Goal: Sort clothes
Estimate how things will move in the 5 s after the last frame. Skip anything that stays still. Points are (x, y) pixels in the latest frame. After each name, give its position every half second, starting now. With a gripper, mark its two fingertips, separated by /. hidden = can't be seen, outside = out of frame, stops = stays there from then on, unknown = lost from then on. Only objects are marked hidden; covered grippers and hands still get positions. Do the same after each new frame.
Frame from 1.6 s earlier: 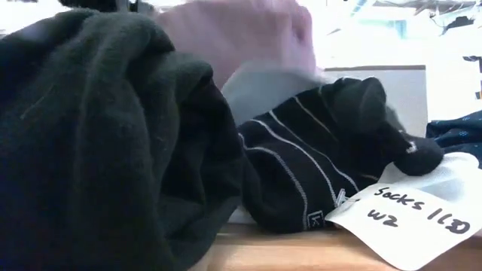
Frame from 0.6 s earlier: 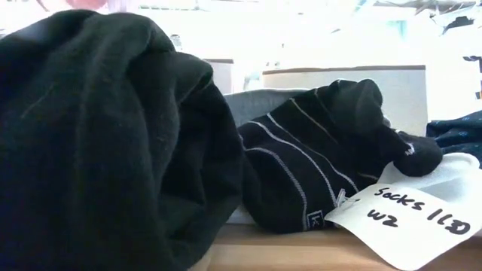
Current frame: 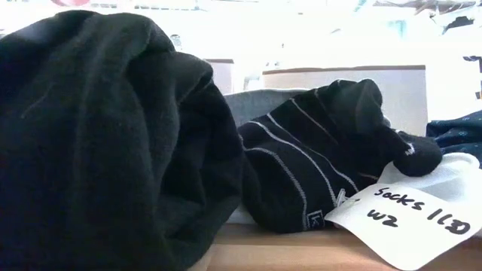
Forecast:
pink garment: (72, 2) (83, 3) (107, 7) (180, 21) (254, 35) (313, 47) hidden hidden hidden hidden hidden
right gripper: outside outside outside outside outside (316, 32)/(323, 35) (310, 84)/(318, 87) (308, 113)/(319, 115) (303, 100)/(325, 105) (311, 63)/(331, 75) (331, 19)/(340, 38)

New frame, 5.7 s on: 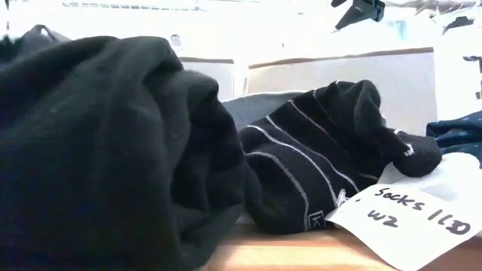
plain black garment: (111, 158) (128, 169) (123, 83) (144, 26) (178, 7) hidden hidden hidden hidden (259, 9) (292, 20)
left gripper: (72, 109)/(120, 94) (96, 120)/(105, 114) outside outside outside outside outside outside outside outside outside
right gripper: (331, 5)/(336, 29) (330, 4)/(333, 28) (334, 1)/(336, 15) outside outside outside outside outside outside outside outside

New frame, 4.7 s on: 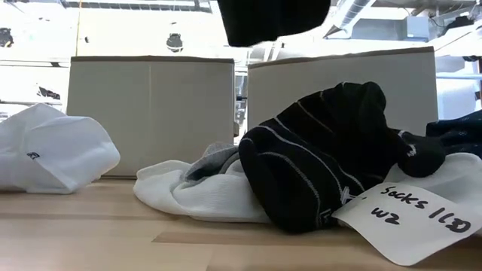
plain black garment: (275, 17) (304, 23) (305, 39) hidden hidden hidden hidden hidden hidden hidden hidden
white cardboard box: (343, 116) (343, 116) (343, 116) (343, 116) (345, 116) (359, 114) (376, 111) stops
left gripper: outside outside (160, 0)/(175, 4) (147, 0)/(165, 4) outside outside outside outside outside outside (213, 14)/(232, 43)
right gripper: outside outside (303, 11)/(312, 12) (316, 81)/(324, 82) (313, 104)/(325, 106) (313, 105)/(337, 109) (325, 75)/(352, 81) outside outside outside outside

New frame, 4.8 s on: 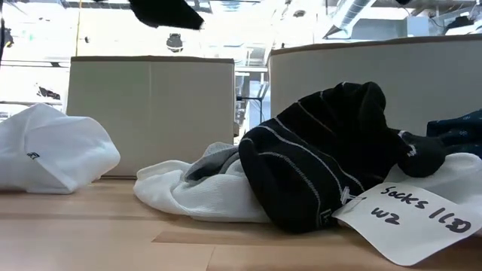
black sock with white stripes: (330, 155) (330, 155) (330, 155) (330, 154) (315, 76) (293, 48) (274, 25) (263, 19) (253, 14) (262, 13) (307, 27)
left gripper: (181, 0)/(202, 24) (261, 35)/(277, 72) (317, 125)/(326, 119) (334, 122)/(338, 117) (319, 36)/(324, 32) outside outside outside outside outside (36, 80)/(79, 90)
right gripper: outside (418, 6)/(434, 18) (409, 9)/(429, 26) (399, 8)/(423, 27) (373, 3)/(364, 32) (345, 1)/(344, 21) (322, 0)/(328, 12) outside outside outside (331, 4)/(340, 5)

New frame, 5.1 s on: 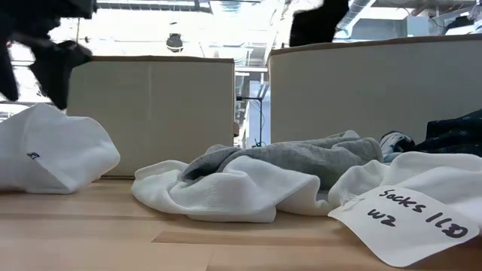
black sock with white stripes: (318, 32) (337, 41) hidden hidden hidden hidden hidden hidden hidden hidden hidden
white sock with small logo: (53, 151) (53, 151) (55, 151) (59, 114) (78, 84) (125, 59) (165, 44) (178, 42) (191, 39) (200, 41) (215, 32)
left gripper: (14, 99)/(62, 108) (14, 123)/(51, 123) (32, 121)/(40, 117) (57, 39)/(65, 37) outside outside outside outside outside outside outside
right gripper: (331, 4)/(340, 5) (342, 32)/(351, 33) (344, 74)/(352, 75) (339, 81)/(360, 85) (343, 72)/(370, 76) (334, 39)/(368, 44) (308, 13)/(344, 19) (277, 9)/(302, 15) (245, 6)/(260, 11) (227, 5)/(235, 10) (228, 8)/(237, 13)

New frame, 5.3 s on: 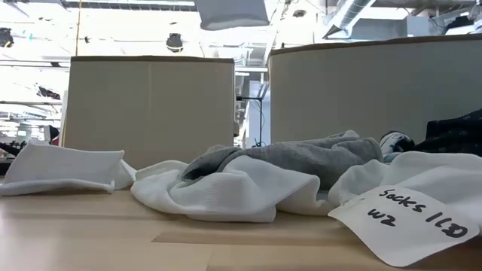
white sock with small logo: (233, 13) (231, 19) (208, 29) (191, 36) hidden hidden hidden hidden hidden hidden hidden
white cardboard box: (150, 117) (150, 117) (150, 117) (150, 117) (150, 117) (154, 117) (161, 117) (167, 116) (171, 116) stops
left gripper: outside (32, 27)/(75, 42) (21, 38)/(66, 54) (6, 45)/(52, 64) (0, 42)/(44, 62) (0, 42)/(45, 62) (0, 42)/(46, 62) (0, 42)/(47, 62) (0, 42)/(47, 62) (0, 53)/(39, 72) (0, 69)/(31, 87)
right gripper: outside outside outside (202, 32)/(210, 36) (199, 78)/(212, 85) (198, 76)/(218, 86) (206, 72)/(228, 81) (214, 67)/(237, 76) (217, 41)/(247, 52) (214, 5)/(253, 20) outside

